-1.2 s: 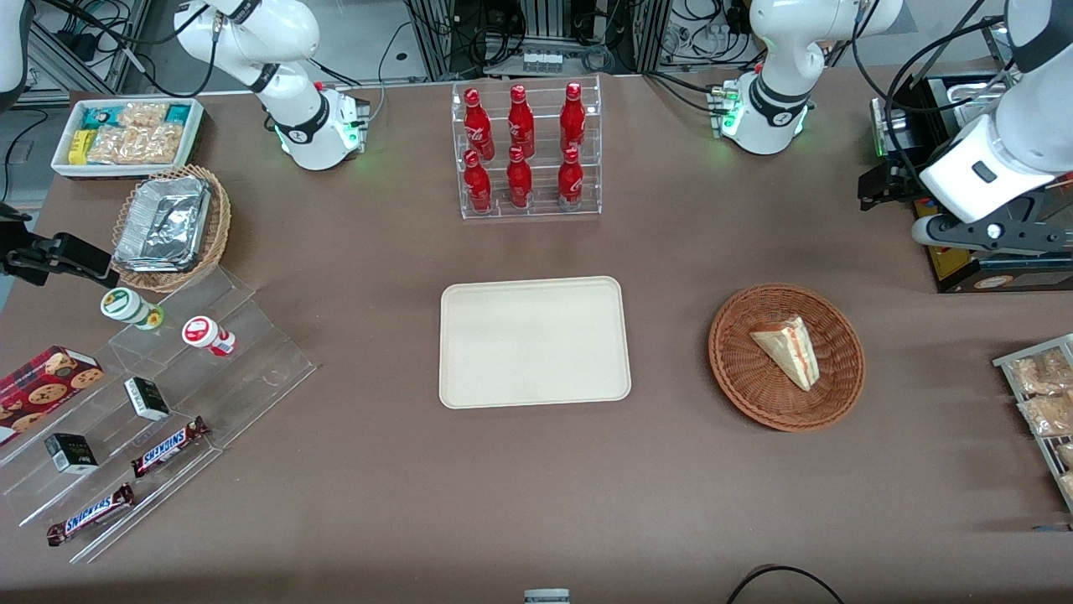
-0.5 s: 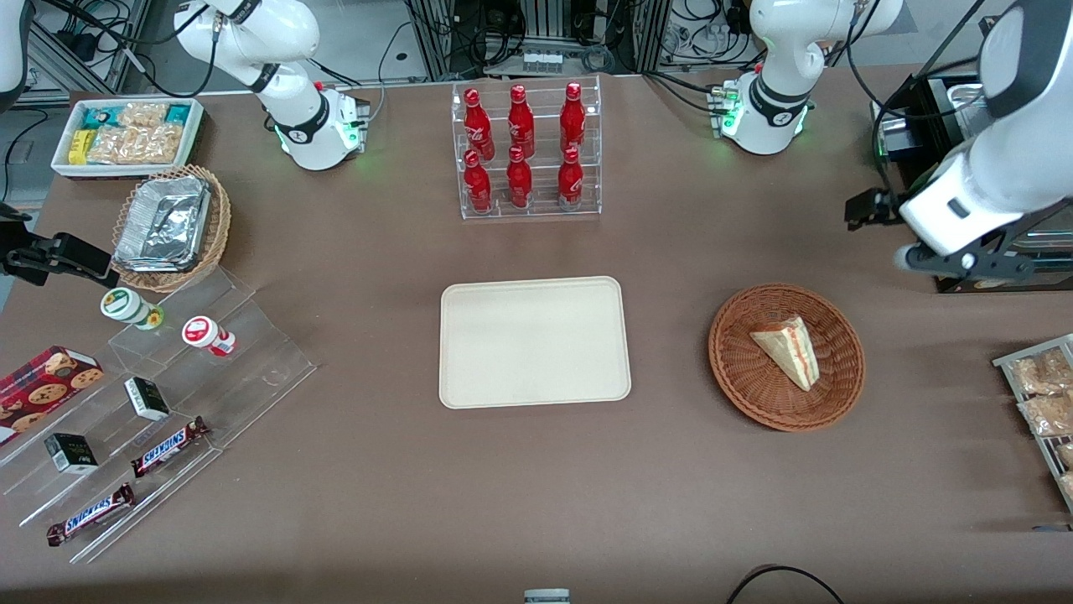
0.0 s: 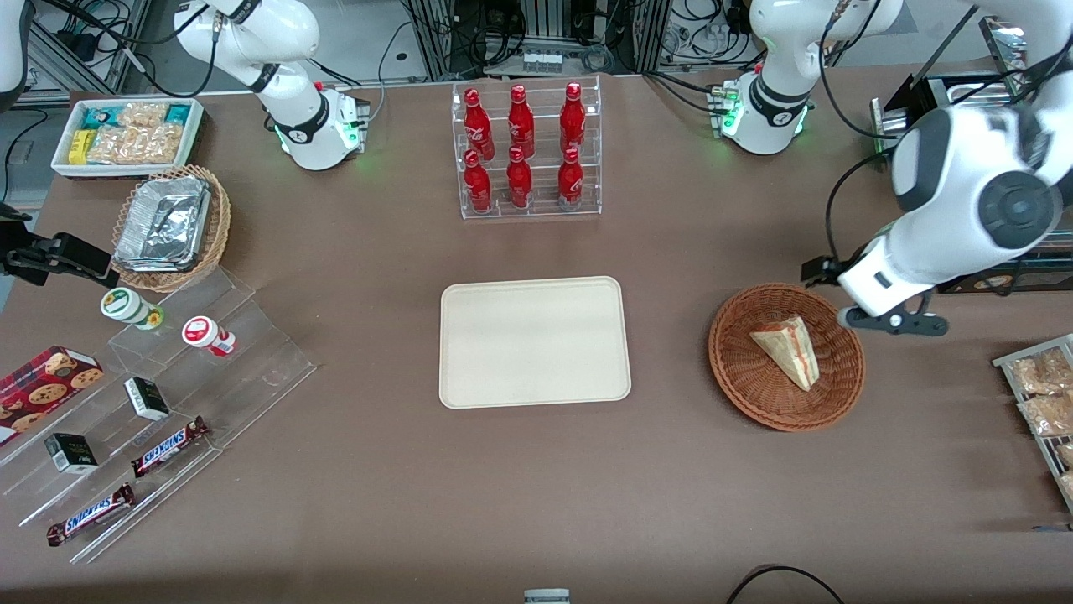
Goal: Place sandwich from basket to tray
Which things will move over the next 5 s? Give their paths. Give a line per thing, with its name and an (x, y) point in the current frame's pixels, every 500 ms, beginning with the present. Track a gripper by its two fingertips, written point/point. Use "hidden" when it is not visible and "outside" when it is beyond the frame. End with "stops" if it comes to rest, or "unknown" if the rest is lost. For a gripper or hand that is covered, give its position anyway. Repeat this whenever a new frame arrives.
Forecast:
triangular sandwich: (788, 351) (788, 351) (788, 351) (787, 351) (782, 350) (776, 349) (758, 348) (640, 343) (565, 341) (544, 341) (533, 342)
gripper: (812, 281)/(868, 287) (788, 310)/(839, 308) (787, 340)/(824, 316) (780, 346)/(813, 318) (772, 349)/(802, 323) (781, 340)/(792, 330) (754, 328)/(762, 324) (635, 317)/(643, 315) (559, 320)/(567, 319) (526, 320)/(533, 318) (517, 328)/(540, 321)

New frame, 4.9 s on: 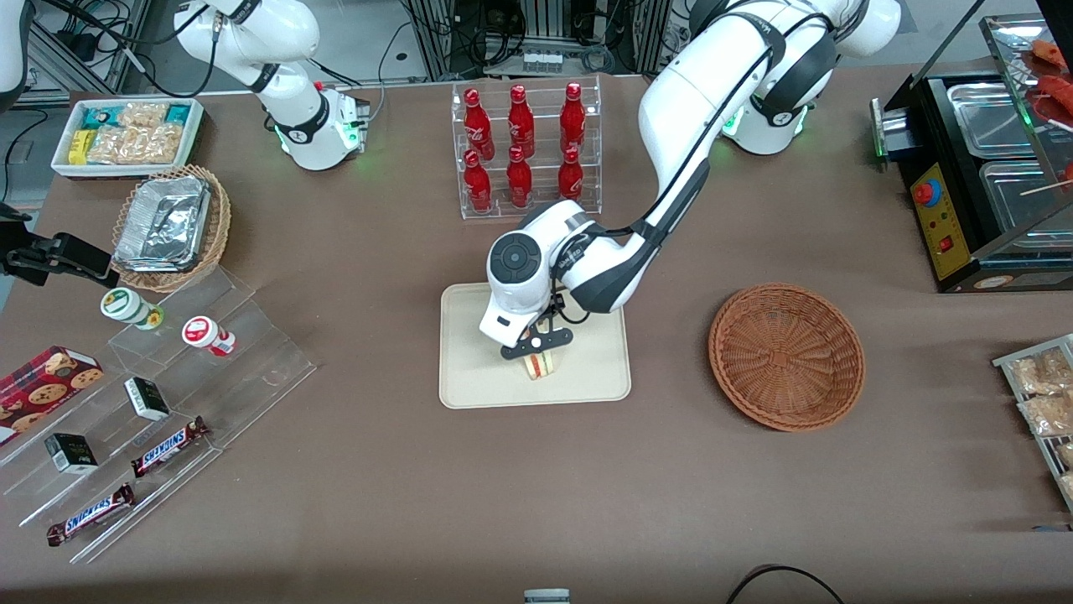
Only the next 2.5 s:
gripper: (521, 326)/(538, 321) (509, 329)/(555, 318) (563, 335)/(613, 326) (676, 335)/(732, 333) (760, 300)/(821, 304) (826, 257)/(891, 264)

